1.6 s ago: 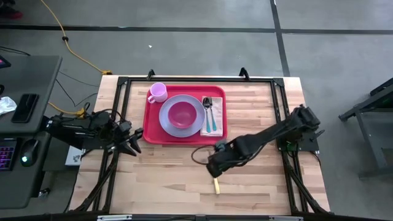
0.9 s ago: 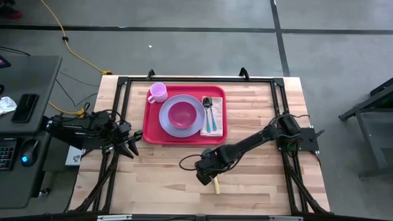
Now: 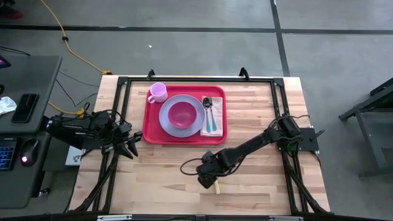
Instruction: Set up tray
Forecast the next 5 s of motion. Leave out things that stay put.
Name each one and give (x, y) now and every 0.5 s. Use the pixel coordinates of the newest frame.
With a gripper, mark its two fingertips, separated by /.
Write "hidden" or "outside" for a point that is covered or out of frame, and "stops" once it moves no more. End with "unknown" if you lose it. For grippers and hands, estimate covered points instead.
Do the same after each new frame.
robot's left gripper: (138, 156)/(132, 159) (138, 156)/(132, 159) (138, 156)/(132, 159) (136, 157)/(131, 160) (135, 159)/(129, 161) (128, 164)/(121, 166) stops
robot's right gripper: (211, 176)/(215, 172) (211, 179)/(216, 175) (210, 176)/(215, 173) (207, 174)/(211, 171) (206, 172)/(211, 170) (209, 170)/(214, 168) (212, 169)/(215, 167) (212, 169)/(216, 168) (214, 168)/(216, 168) (217, 168)/(218, 167) (221, 166)/(223, 166)

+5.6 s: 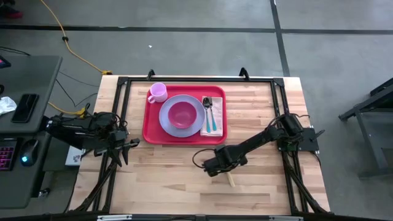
yellow-handled knife: (227, 168) (228, 167) (234, 161) (231, 158) (227, 155) (224, 157) stops
robot's right gripper: (227, 164)/(228, 164) (228, 163)/(229, 163) (232, 160)/(233, 160) (230, 156)/(231, 155) (227, 143)/(227, 143) (224, 153)/(226, 152) (218, 163)/(223, 162) (218, 163)/(222, 162) (216, 162)/(221, 161) (215, 165)/(220, 164) (219, 164)/(223, 164)

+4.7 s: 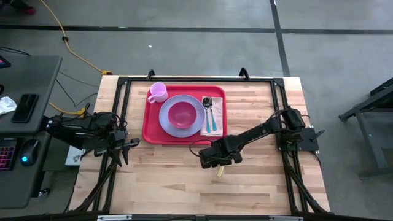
yellow-handled knife: (224, 158) (224, 158) (224, 158) (226, 158) (228, 160) (230, 161) (229, 153) (227, 145) (221, 124) (219, 110) (218, 110)
robot's right gripper: (215, 166)/(220, 165) (221, 165)/(225, 165) (221, 160)/(226, 160) (220, 162)/(225, 162) (224, 162)/(225, 162) (230, 163)/(231, 163) (238, 168)/(238, 167) (230, 151)/(231, 151) (220, 125)/(220, 125) (218, 109)/(219, 109) (216, 112)/(216, 112)

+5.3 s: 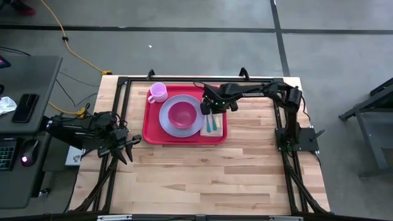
robot's right gripper: (214, 113)/(214, 113) (216, 113)/(216, 113) (215, 115)/(217, 114) (213, 113)/(216, 113) (207, 112)/(209, 111) (205, 114)/(207, 114) (205, 113)/(208, 112) (208, 112)/(210, 111) (204, 108)/(207, 108) (205, 97)/(208, 96) (221, 98)/(224, 96)

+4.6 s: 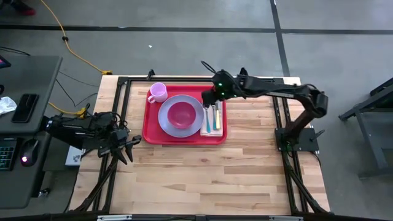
robot's left gripper: (132, 162)/(126, 164) (132, 162)/(126, 164) (131, 160)/(125, 163) (128, 162)/(122, 165) (148, 149)/(144, 153) (152, 141)/(149, 146) (153, 137)/(151, 142) (154, 134)/(152, 140) (152, 140)/(150, 145) (152, 141)/(149, 146) (152, 137)/(150, 143)
robot's right gripper: (206, 96)/(208, 96) (229, 99)/(231, 97) (252, 102)/(254, 100) (251, 116)/(253, 114) (250, 121)/(251, 119) (251, 120)/(252, 118) (250, 119)/(251, 117) (249, 121)/(250, 119) (244, 125)/(244, 123) (243, 118)/(244, 117) (247, 117)/(247, 115)

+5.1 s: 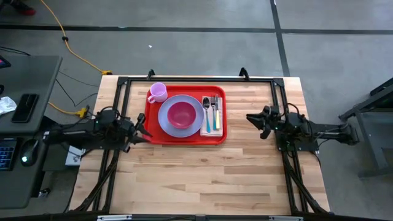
robot's left gripper: (153, 137)/(150, 142) (158, 123)/(158, 128) stops

